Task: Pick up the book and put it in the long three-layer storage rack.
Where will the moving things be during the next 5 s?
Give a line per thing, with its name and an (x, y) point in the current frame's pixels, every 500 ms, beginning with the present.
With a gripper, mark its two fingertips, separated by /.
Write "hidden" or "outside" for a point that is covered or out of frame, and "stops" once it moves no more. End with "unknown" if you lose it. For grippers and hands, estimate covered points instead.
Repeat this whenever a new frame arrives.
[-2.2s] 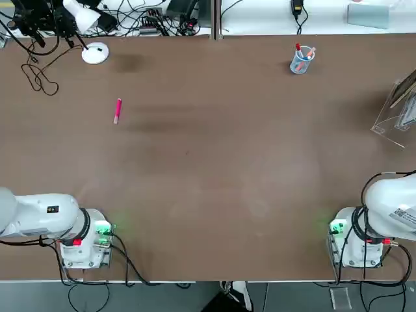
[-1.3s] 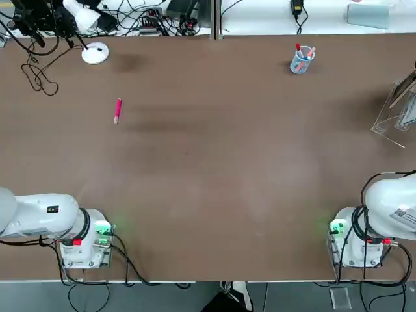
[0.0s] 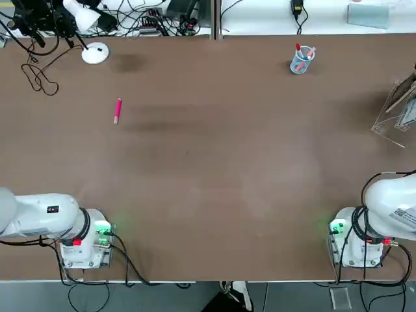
left gripper: (43, 47)/(72, 47) (43, 47)/(72, 47) (42, 47)/(72, 47) (42, 47)/(72, 47) (42, 47)/(72, 47) (41, 44)/(70, 45) (39, 41)/(68, 42) (36, 38)/(65, 39) stops
right gripper: (413, 78)/(415, 83) (411, 76)/(415, 84) (408, 73)/(415, 85) (406, 70)/(415, 84) (406, 62)/(415, 73) (400, 58)/(415, 68) (388, 55)/(413, 61) (374, 51)/(398, 56) (361, 50)/(386, 53) (350, 48)/(374, 49) (342, 41)/(367, 40)

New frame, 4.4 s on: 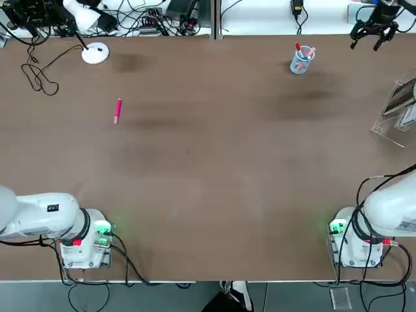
right gripper: (352, 49)/(376, 51) (342, 43)/(366, 42) (344, 36)/(370, 34) (348, 28)/(374, 25) (353, 23)/(381, 20) (359, 20)/(389, 18) (363, 19)/(395, 16) (360, 19)/(390, 15) stops

